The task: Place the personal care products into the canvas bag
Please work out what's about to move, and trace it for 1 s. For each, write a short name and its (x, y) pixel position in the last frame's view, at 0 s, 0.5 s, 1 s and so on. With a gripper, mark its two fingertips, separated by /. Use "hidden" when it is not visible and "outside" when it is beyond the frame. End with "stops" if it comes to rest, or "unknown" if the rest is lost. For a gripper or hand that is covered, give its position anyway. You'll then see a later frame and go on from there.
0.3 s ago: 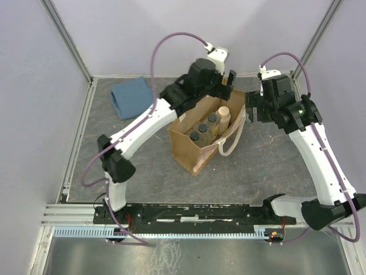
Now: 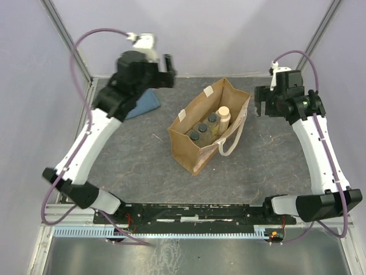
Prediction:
robot's left gripper: (154, 71)/(177, 73) (127, 105)/(148, 104) (121, 107)/(143, 106)
robot's right gripper: (257, 111)/(280, 110) (267, 123)/(287, 126) (267, 123)/(288, 127)

